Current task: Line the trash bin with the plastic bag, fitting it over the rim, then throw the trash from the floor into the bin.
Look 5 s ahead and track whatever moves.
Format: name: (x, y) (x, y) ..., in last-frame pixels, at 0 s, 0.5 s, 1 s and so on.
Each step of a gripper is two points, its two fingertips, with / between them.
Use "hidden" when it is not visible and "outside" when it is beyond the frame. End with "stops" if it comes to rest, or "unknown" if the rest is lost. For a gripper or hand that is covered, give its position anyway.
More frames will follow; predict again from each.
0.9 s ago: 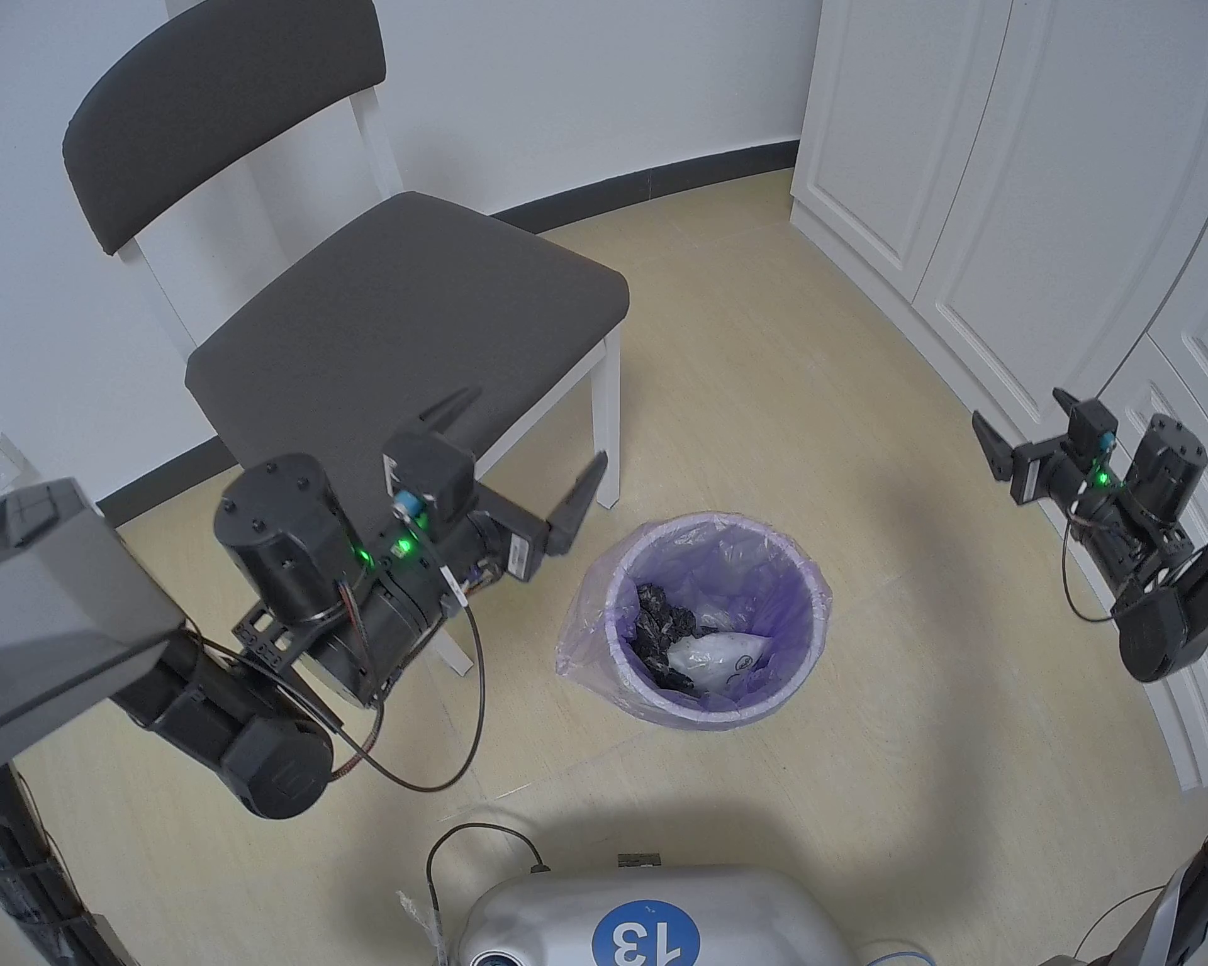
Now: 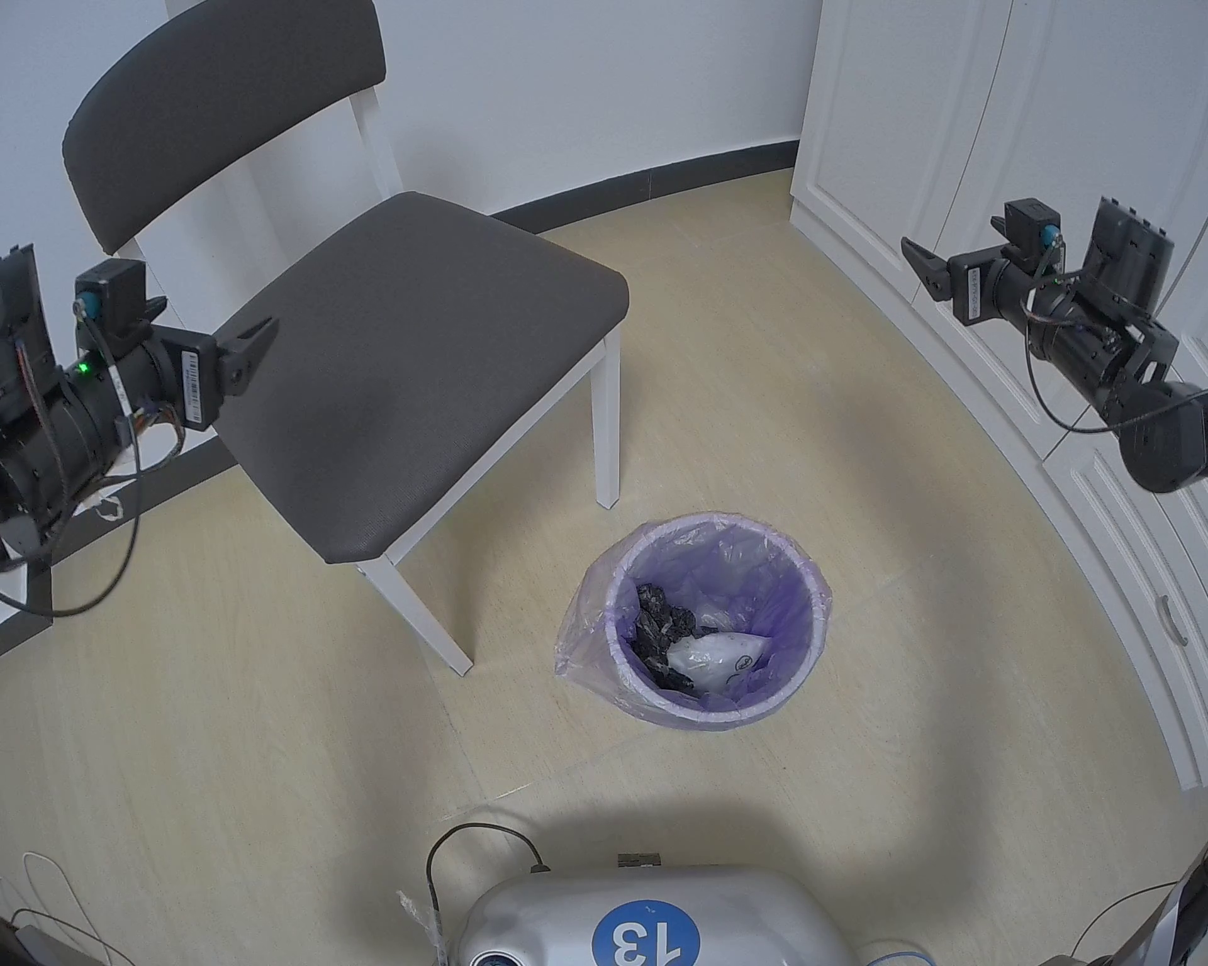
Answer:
robot's left gripper: (154, 307)/(257, 328) outside/(77, 249) outside outside outside outside outside outside outside (54, 804)/(138, 846) (66, 810)/(154, 858)
robot's right gripper: (907, 233)/(993, 215) (971, 30)/(1071, 63) outside outside outside outside outside outside (1194, 756)/outside (1165, 783)/outside (1143, 805)/(1206, 767)

